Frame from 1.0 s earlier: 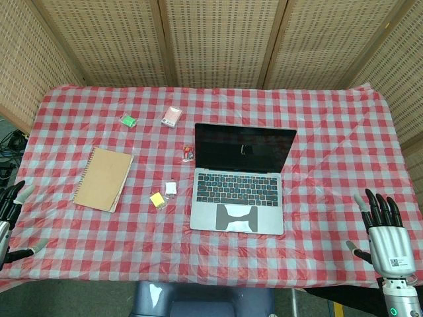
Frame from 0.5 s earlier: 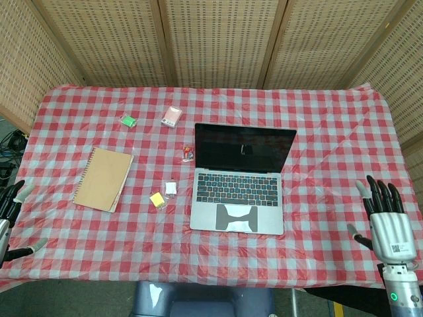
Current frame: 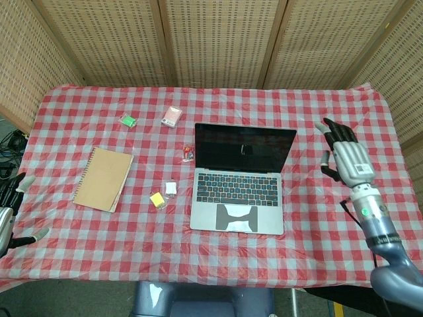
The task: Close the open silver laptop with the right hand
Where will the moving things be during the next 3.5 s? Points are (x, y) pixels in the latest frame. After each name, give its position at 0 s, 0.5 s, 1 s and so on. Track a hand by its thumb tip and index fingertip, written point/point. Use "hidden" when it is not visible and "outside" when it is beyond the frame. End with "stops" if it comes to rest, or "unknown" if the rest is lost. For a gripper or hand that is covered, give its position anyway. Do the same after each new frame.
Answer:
silver laptop: (240, 178) (240, 178) (239, 181) (237, 192) (235, 203) stops
right robot hand: (327, 152)/(316, 124) (283, 129)/(274, 110) (270, 144)/(261, 131) (267, 161)/(258, 153) (262, 192)/(253, 187) (259, 211)/(250, 207) (260, 224)/(250, 218) (271, 208)/(253, 188)

